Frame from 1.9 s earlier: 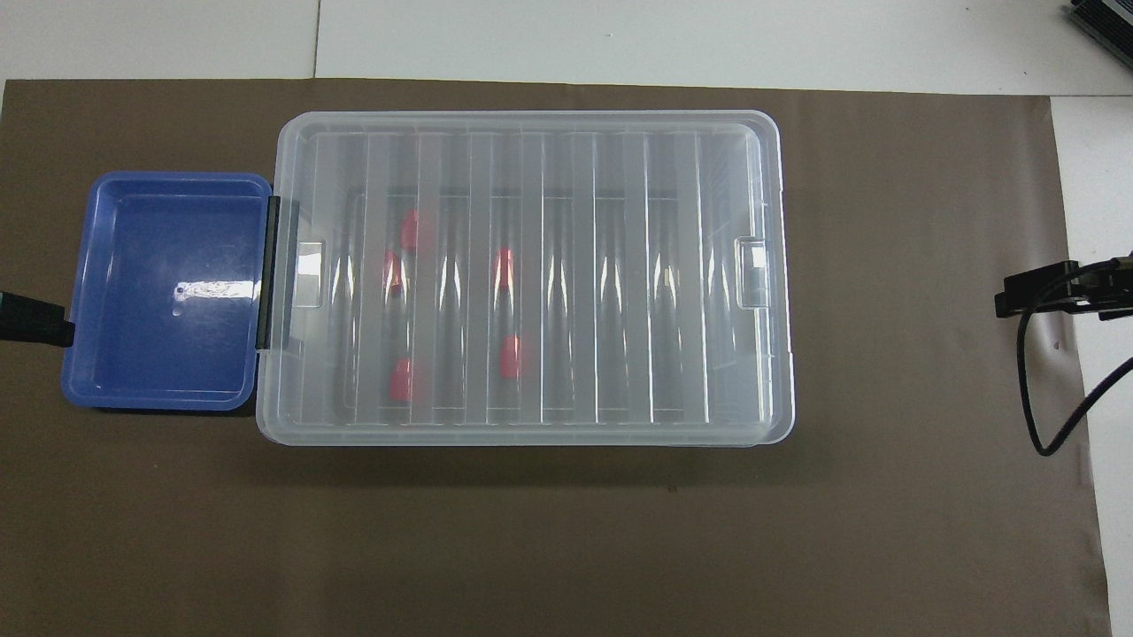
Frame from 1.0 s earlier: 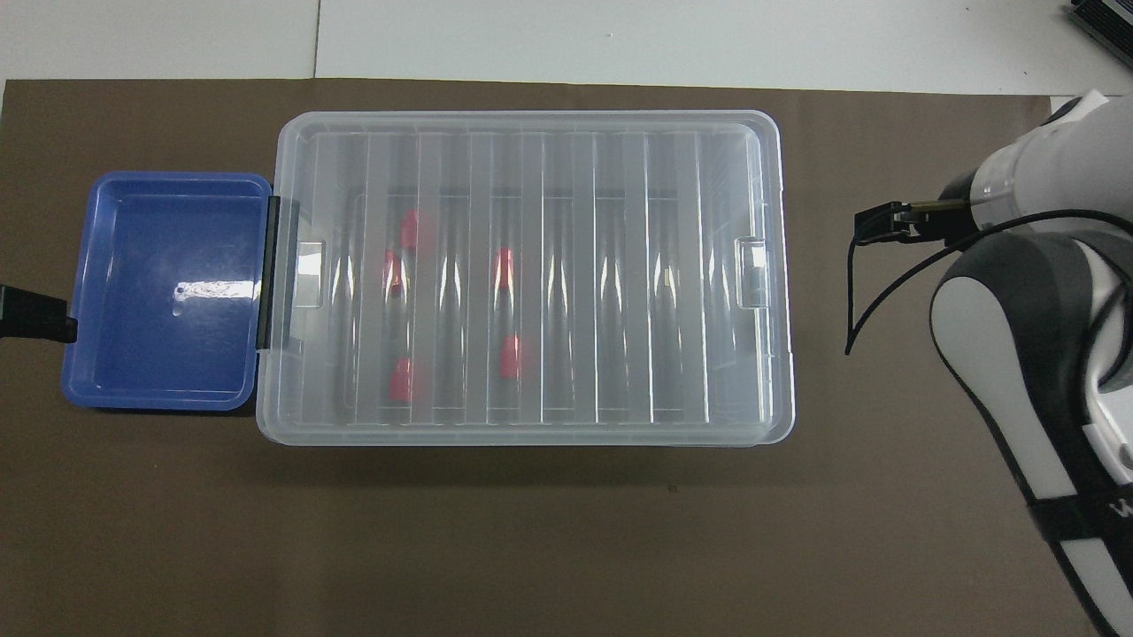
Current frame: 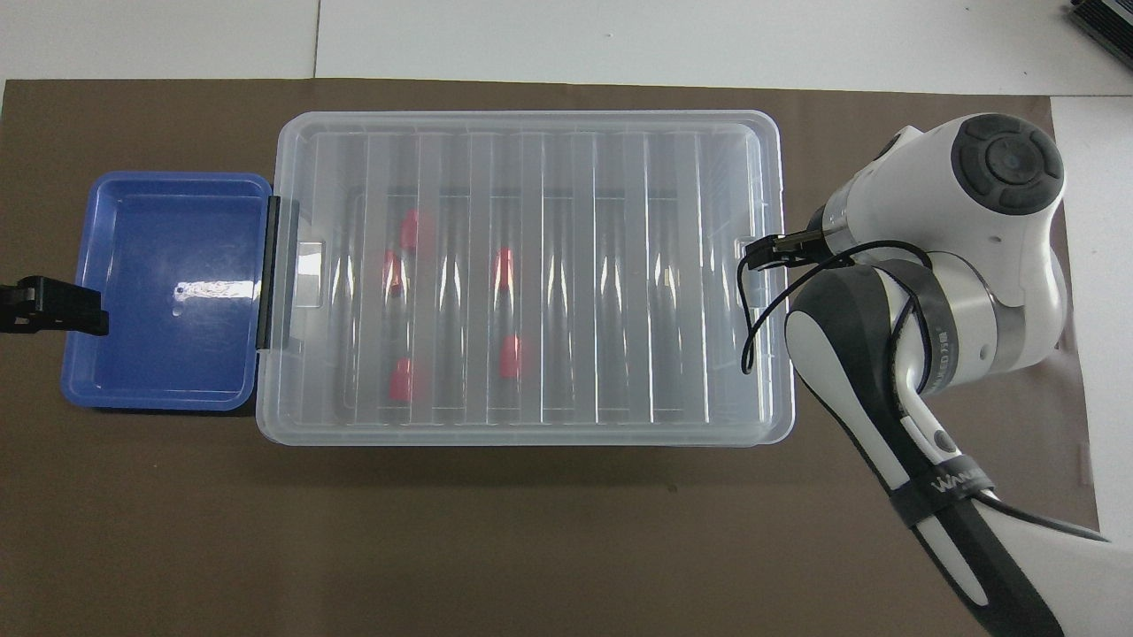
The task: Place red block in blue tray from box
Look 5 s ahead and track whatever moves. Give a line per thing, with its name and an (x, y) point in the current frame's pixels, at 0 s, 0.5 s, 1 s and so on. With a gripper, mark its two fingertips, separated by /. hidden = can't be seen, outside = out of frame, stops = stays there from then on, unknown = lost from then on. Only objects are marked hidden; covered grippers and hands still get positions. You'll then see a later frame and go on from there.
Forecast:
clear plastic lid: (529, 278) (579, 278) (642, 276) (685, 277) (710, 278) stops
robot's left gripper: (95, 322)/outside (94, 321)/outside (112, 305)/(10, 324) (250, 271)/(158, 301) (393, 254)/(320, 281) (412, 246)/(343, 270) (398, 248)/(329, 256) (416, 253)/(352, 265) (422, 267)/(361, 278) (425, 266)/(365, 277) (420, 267)/(374, 276)
robot's right gripper: (834, 252)/(763, 260) (886, 241)/(813, 247) (948, 240)/(873, 240) (1004, 246)/(928, 240) (1024, 249)/(947, 241) (1036, 245)/(956, 237) (1116, 276)/(1020, 265) (1092, 289)/(1000, 277) stops

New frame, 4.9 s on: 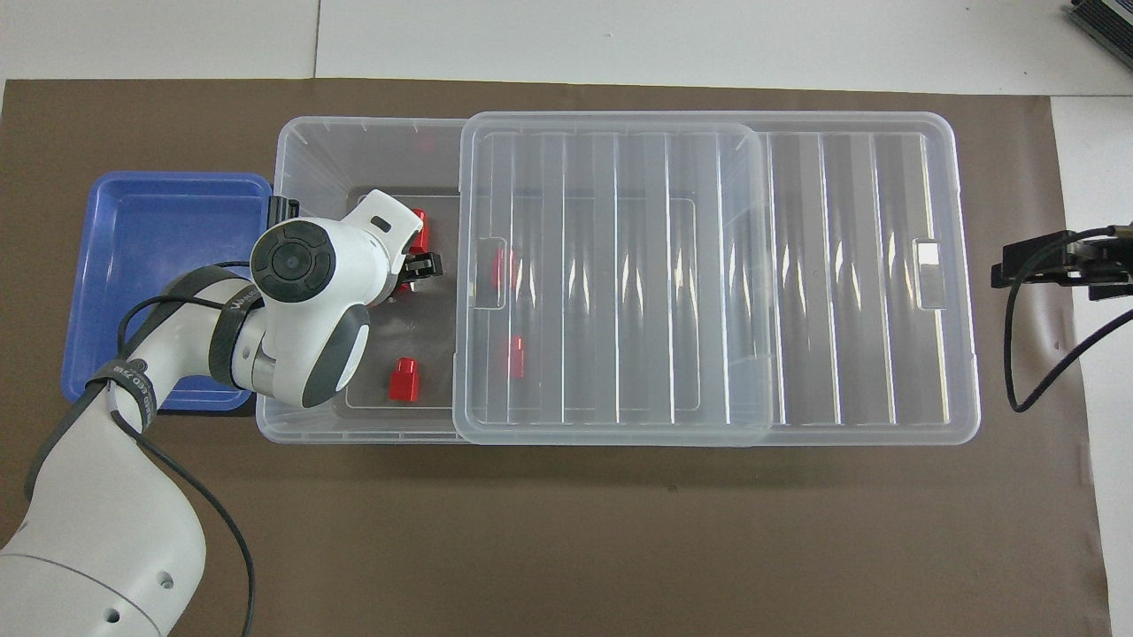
clear plastic lid: (710, 278) (710, 278) (710, 278) (710, 278) (710, 278) (710, 278) (710, 278) (703, 278) (668, 277) (609, 277) (566, 278)
red block: (393, 273) (400, 271) (409, 272) (396, 274) (359, 274) (223, 266) (117, 263) (114, 282) (161, 310) (177, 310) (177, 310)
robot's left gripper: (424, 266)/(368, 276) (409, 269)/(387, 274) (415, 267)/(393, 273) (407, 267)/(383, 274) (384, 267)/(358, 275) (266, 253)/(233, 262) (58, 261)/(24, 262) (127, 281)/(99, 280) (179, 316)/(155, 317) (192, 312)/(157, 315) (148, 278)/(72, 285)
robot's right gripper: (1091, 288)/(998, 276) (1091, 288)/(999, 277) (1090, 289)/(998, 278) (1089, 289)/(997, 278) (1067, 287)/(1002, 279) (1056, 266)/(1055, 266) (1018, 244)/(1017, 244) (968, 251)/(968, 251) (919, 245)/(919, 245) (859, 244)/(858, 244) (812, 243)/(811, 243)

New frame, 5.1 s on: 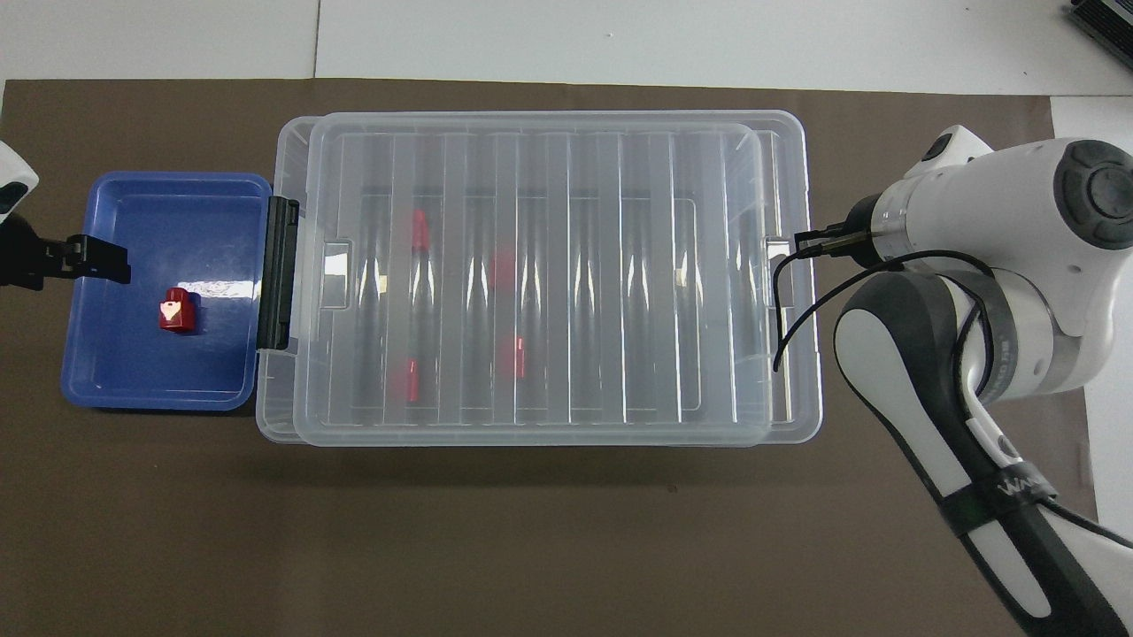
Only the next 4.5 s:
robot's left gripper: (118, 273)/(34, 280) (53, 317)/outside (129, 327)/(27, 334) (127, 332)/(25, 339) (127, 332)/(25, 340) (120, 332)/(17, 341) (112, 332)/(9, 342) (108, 314)/(4, 324) (106, 297)/(3, 307) (100, 293)/outside
robot's right gripper: (811, 243)/(811, 243) (808, 243)/(808, 243) (803, 244)/(802, 244) (794, 244)/(793, 244) (865, 232)/(864, 232) (982, 259)/(956, 258) (1075, 290)/(981, 280) stops

